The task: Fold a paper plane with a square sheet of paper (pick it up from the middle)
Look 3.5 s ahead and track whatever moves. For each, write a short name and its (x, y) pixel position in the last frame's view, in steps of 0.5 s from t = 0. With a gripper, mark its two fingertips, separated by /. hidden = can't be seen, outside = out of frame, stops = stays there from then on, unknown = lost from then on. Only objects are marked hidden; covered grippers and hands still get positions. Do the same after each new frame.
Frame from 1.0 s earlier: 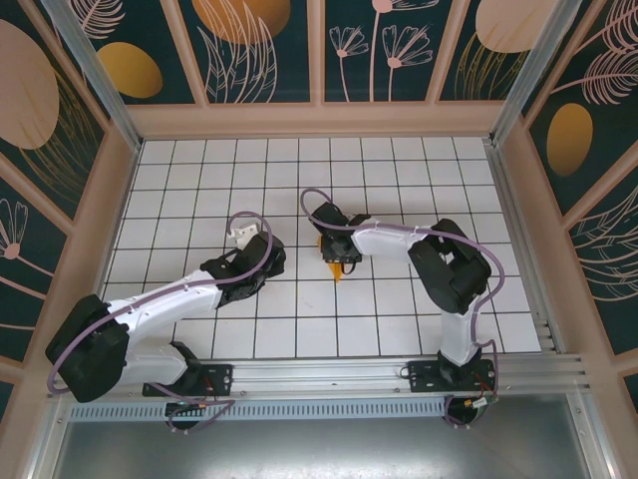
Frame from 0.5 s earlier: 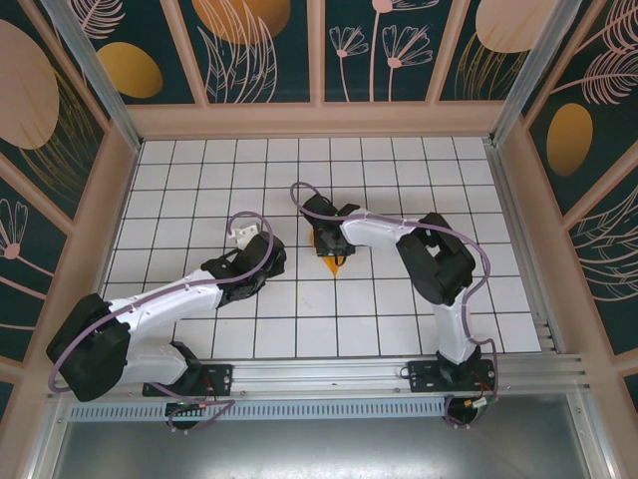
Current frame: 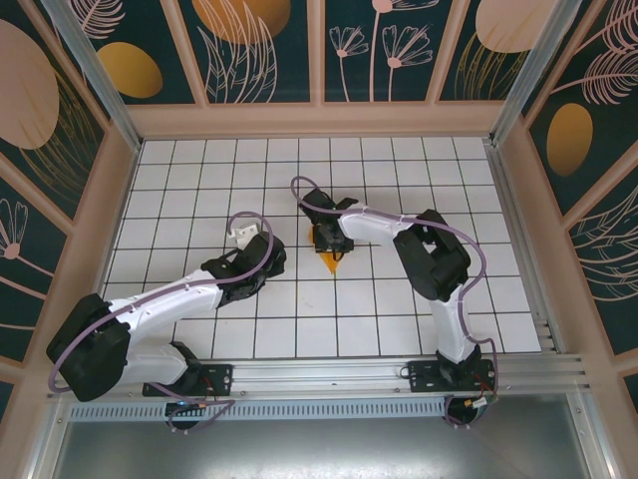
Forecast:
robot's left gripper: (263, 259)/(274, 255) (262, 257)/(274, 253) (261, 256)/(273, 252) (259, 254)/(271, 249) (185, 246)/(217, 227) (158, 234)/(192, 216) (162, 226)/(197, 216) (161, 226)/(196, 216)
robot's right gripper: (326, 247)/(339, 247) (325, 246)/(338, 246) (321, 244)/(338, 244) (320, 217)/(345, 219) (431, 213)/(460, 224) (438, 222)/(466, 228) (429, 217)/(462, 221) (429, 216)/(463, 221)

